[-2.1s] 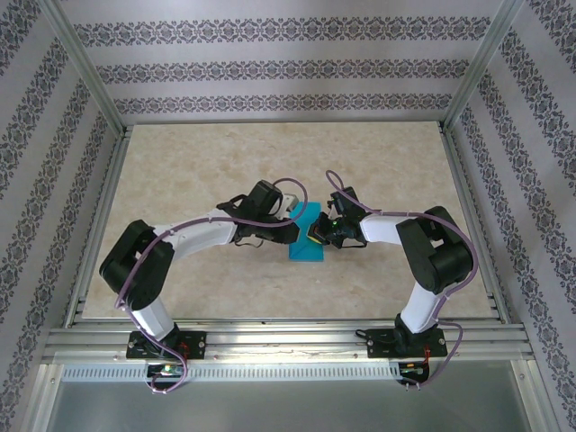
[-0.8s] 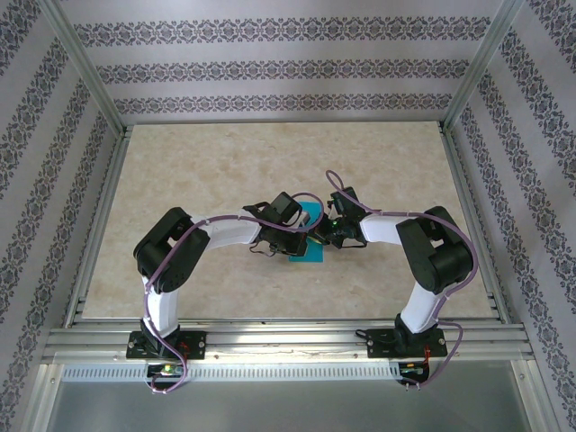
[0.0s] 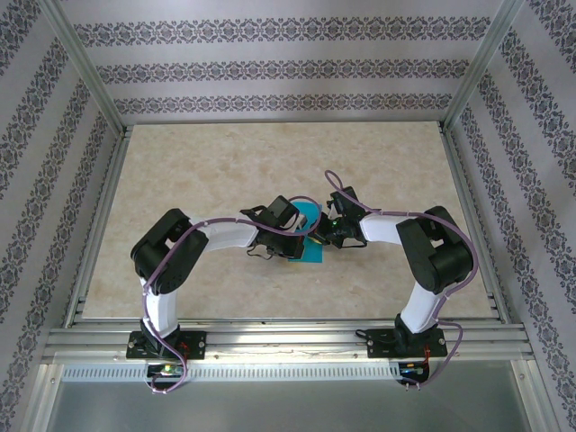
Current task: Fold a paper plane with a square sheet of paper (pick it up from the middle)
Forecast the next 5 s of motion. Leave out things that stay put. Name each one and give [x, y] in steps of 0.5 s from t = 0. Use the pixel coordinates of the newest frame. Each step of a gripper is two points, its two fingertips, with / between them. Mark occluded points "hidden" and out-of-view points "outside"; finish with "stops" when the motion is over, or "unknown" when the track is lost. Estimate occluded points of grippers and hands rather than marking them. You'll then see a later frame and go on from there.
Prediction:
robot's right gripper: [310, 236]/[310, 236] [310, 236]/[310, 236] [310, 236]/[310, 236] [310, 236]/[310, 237] [310, 236]/[310, 236] [310, 236]/[310, 236] [311, 237]/[311, 237] [298, 241]/[298, 241] [305, 241]/[305, 241] [320, 229]/[321, 229] [307, 236]/[307, 236]

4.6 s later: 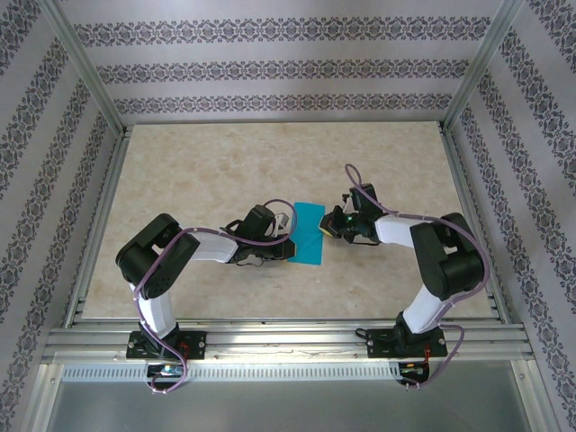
robot's left gripper: [294, 252]/[294, 252] [294, 252]/[294, 252] [294, 252]/[294, 252] [294, 252]/[294, 252] [291, 253]/[291, 253] [299, 244]/[299, 244] [297, 252]/[298, 252] [285, 259]/[286, 259] [290, 251]/[291, 251] [288, 261]/[288, 261] [281, 257]/[282, 257]
robot's right gripper: [320, 227]/[320, 227] [310, 237]/[310, 237] [317, 229]/[317, 229] [307, 239]/[307, 240] stops

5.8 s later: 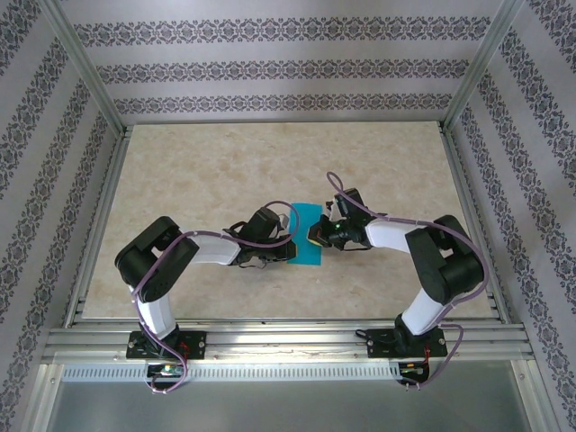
robot's left gripper: [294, 254]/[295, 254] [294, 254]/[294, 254] [293, 255]/[293, 255] [293, 255]/[293, 254] [305, 247]/[305, 247] [295, 258]/[295, 258] [279, 269]/[280, 269] [297, 246]/[298, 246] [294, 254]/[295, 254] stops
robot's right gripper: [308, 238]/[308, 238] [309, 241]/[309, 241] [319, 231]/[320, 231] [312, 239]/[312, 239] [312, 239]/[312, 239] [311, 239]/[311, 239] [311, 239]/[311, 239] [310, 239]/[311, 239] [308, 239]/[308, 240] [309, 240]/[310, 240] [327, 224]/[328, 225]

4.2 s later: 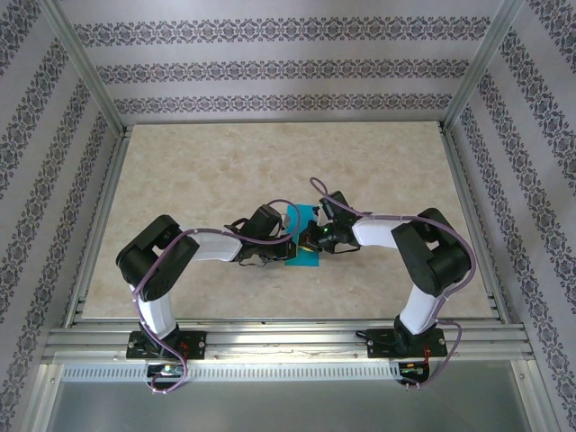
folded blue paper: [302, 235] [303, 236] [304, 238] [305, 239] [305, 239] [305, 239] [304, 239] [303, 239] [303, 239] [303, 239] [318, 212]
robot's left gripper: [295, 254]/[295, 254] [295, 254]/[295, 254] [301, 240]/[302, 240] [293, 246]/[294, 246] [294, 250]/[294, 250] [294, 250]/[294, 250] [294, 251]/[294, 251] [293, 251]/[294, 251] [294, 251]/[294, 251] [293, 251]/[294, 251] [277, 231]/[289, 231]
robot's right gripper: [299, 245]/[299, 245] [325, 230]/[326, 230] [322, 237]/[325, 239] [315, 255]/[319, 258] [312, 251]/[317, 254] [314, 251]/[320, 255] [310, 248]/[317, 252] [307, 235]/[315, 240] [307, 231]/[313, 235] [310, 234]/[311, 235] [320, 213]/[320, 213]

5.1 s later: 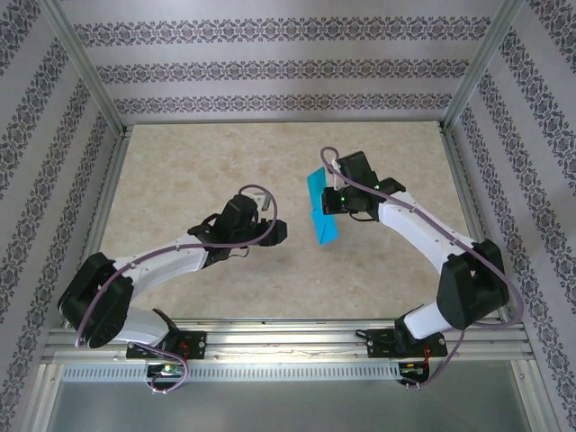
folded blue paper: [322, 205] [353, 218] [318, 229] [303, 234] stops
robot's left gripper: [271, 228]/[285, 229] [227, 226]/[256, 228] [213, 226]/[244, 226] [231, 229]/[255, 228] [271, 235]/[283, 232] [278, 238]/[289, 233] [282, 240]/[291, 235] [285, 239]/[290, 235] stops
robot's right gripper: [325, 203]/[325, 203] [348, 207]/[348, 207] [304, 228]/[304, 228] [294, 223]/[301, 223] [317, 227]/[318, 227] [314, 239]/[314, 239] stops

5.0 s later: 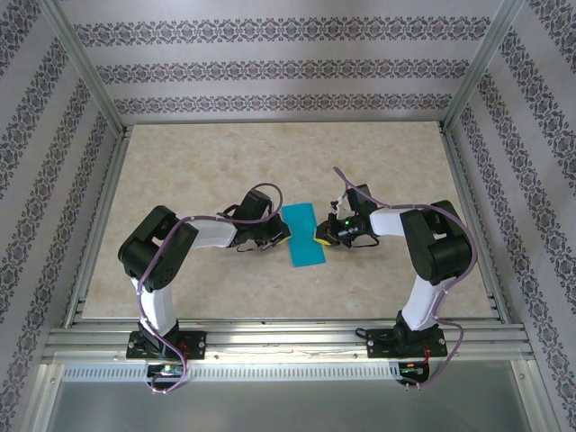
folded blue paper: [303, 235] [296, 234] [288, 233] [287, 233] [287, 233] [288, 233] [287, 235] [278, 243] [274, 248] stops
robot's left gripper: [288, 236]/[290, 235] [281, 236]/[282, 235] [275, 233]/[276, 233] [275, 234]/[275, 233] [276, 234]/[276, 233] [276, 233]/[276, 233] [273, 236]/[276, 232] [250, 216]/[259, 210] [275, 219]/[279, 216] [276, 232]/[279, 231] [276, 233]/[279, 231]
robot's right gripper: [314, 239]/[314, 239] [310, 228]/[317, 228] [299, 239]/[317, 234] [280, 273]/[288, 256] [281, 263]/[287, 252] [283, 257]/[286, 252] [285, 256]/[285, 255] [278, 266]/[278, 266] [275, 268]/[275, 268] [275, 269]/[275, 268] [281, 257]/[281, 257]

